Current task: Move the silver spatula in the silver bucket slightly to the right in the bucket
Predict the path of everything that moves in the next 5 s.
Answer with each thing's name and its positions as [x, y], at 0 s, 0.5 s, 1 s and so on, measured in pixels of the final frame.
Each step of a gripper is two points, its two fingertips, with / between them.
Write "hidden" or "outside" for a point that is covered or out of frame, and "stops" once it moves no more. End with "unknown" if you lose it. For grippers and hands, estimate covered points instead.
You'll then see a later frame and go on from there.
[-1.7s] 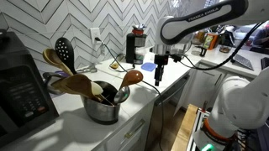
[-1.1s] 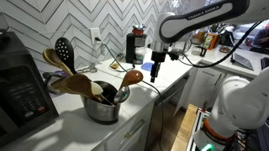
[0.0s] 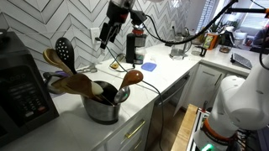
silver spatula: [92, 90] [92, 90] [92, 90] [92, 90] [92, 90] [92, 90] [92, 89] [93, 83] [93, 74] [91, 74] [92, 77]
gripper: [112, 41]/[104, 48] [113, 45]/[104, 51] [108, 63]/[95, 69] [102, 66]/[87, 72] [97, 67]/[83, 74] [90, 75]/[82, 79] [86, 78]/[85, 78] [84, 70]/[84, 70] [84, 55]/[83, 55] [82, 52]/[81, 52] [86, 59]/[85, 59]

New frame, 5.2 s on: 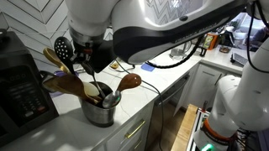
silver spatula: [93, 78] [93, 86] [94, 89] [95, 89] [95, 89] [95, 89] [95, 89] [95, 89] [95, 89] [95, 89] [93, 83]
glossy reddish-brown spoon: [124, 89] [124, 92] [126, 95] [126, 95] [126, 95] [126, 95] [126, 95] [126, 95] [126, 95] [125, 96] [117, 98]
gripper: [85, 60]/[85, 61] [83, 71]/[82, 72] [87, 78]/[84, 82] [94, 54]/[78, 63] [112, 39]/[92, 44] [105, 44]/[85, 47] [108, 61]/[92, 60] [104, 65]/[88, 64] [93, 72]/[84, 72] [90, 76]/[88, 76] [84, 65]/[84, 65]

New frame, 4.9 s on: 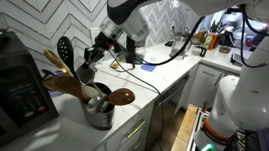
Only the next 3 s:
silver spatula: [92, 84] [95, 77] [102, 73] [104, 71] [102, 82] [97, 89] [97, 89]
glossy reddish-brown spoon: [116, 99] [125, 97] stops
gripper: [85, 68]/[85, 68] [88, 55]/[87, 55] [99, 51]/[99, 51] [103, 47]/[102, 47] [98, 44]/[92, 47] [112, 32]/[96, 30] [123, 27]/[112, 16]

